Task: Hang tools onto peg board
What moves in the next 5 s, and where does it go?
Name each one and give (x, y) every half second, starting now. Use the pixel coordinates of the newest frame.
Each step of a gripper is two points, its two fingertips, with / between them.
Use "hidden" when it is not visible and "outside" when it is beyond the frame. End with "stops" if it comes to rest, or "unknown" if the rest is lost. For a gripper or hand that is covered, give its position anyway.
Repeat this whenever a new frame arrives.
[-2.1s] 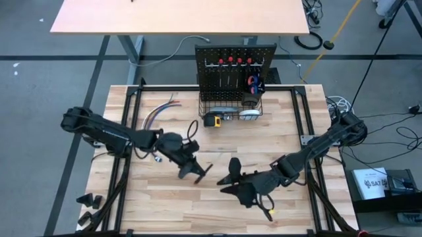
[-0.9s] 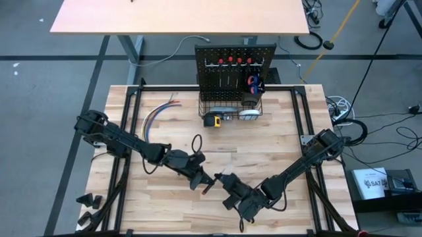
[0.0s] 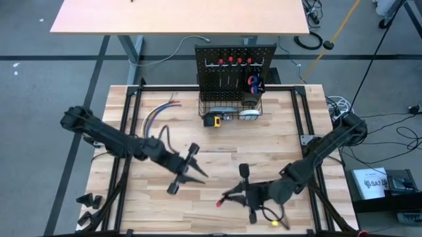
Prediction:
red-capped screwdriver: (222, 199) (214, 191) (212, 186) (213, 185) (212, 184) (211, 182) (210, 182) (211, 182) (211, 182) (212, 182) (216, 183)
robot's left gripper: (208, 175)/(205, 181) (211, 186)/(208, 193) (211, 186)/(209, 193) (215, 184)/(213, 190) (214, 186)/(211, 193) (216, 181)/(214, 188) (215, 183)/(214, 186) (216, 178)/(216, 180) (215, 182)/(214, 184) (216, 183)/(215, 186) (220, 184)/(219, 187)
robot's right gripper: (223, 194)/(223, 193) (215, 194)/(215, 193) (210, 188)/(210, 187) (211, 190)/(211, 188) (211, 188)/(211, 187) (210, 184)/(210, 183) (210, 184)/(210, 183) (213, 188)/(212, 178) (216, 188)/(214, 177) (215, 191)/(214, 179) (213, 193)/(211, 182)

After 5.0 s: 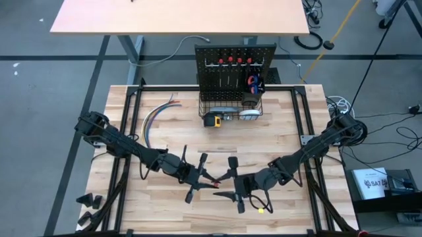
red-capped screwdriver: (216, 183) (216, 183) (218, 176) (219, 135) (217, 87) (216, 69) (214, 69) (212, 72) stops
robot's left gripper: (220, 184)/(219, 187) (220, 184)/(219, 189) (217, 173)/(215, 181) (205, 159)/(205, 167) (190, 134)/(192, 141) (190, 127)/(192, 135) (190, 127)/(193, 134) (190, 128)/(193, 135) (191, 128)/(193, 136) (190, 128)/(192, 135) (187, 128)/(189, 136)
robot's right gripper: (213, 193)/(211, 182) (213, 188)/(212, 186) (215, 183)/(214, 180) (210, 137)/(211, 135) (214, 73)/(215, 71) (213, 58)/(214, 56) (212, 55)/(214, 54) (207, 60)/(212, 55) (214, 55)/(220, 49) (235, 76)/(240, 69) (252, 105)/(255, 98)

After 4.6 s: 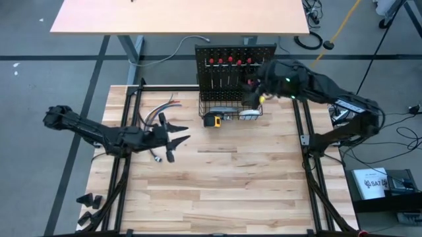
robot's left gripper: (189, 128)/(191, 135) (188, 128)/(189, 137) (187, 133)/(189, 141) (179, 116)/(181, 123) (164, 115)/(165, 121) (166, 123)/(166, 129) (168, 126)/(168, 132) stops
robot's right gripper: (239, 83)/(243, 76) (254, 110)/(257, 102) (254, 122)/(255, 115) (254, 115)/(256, 108) (254, 115)/(256, 109) (255, 123)/(256, 117) (257, 123)/(258, 117) (261, 125)/(262, 120) (265, 128)/(267, 121) (265, 131)/(266, 125) (265, 131)/(266, 125)

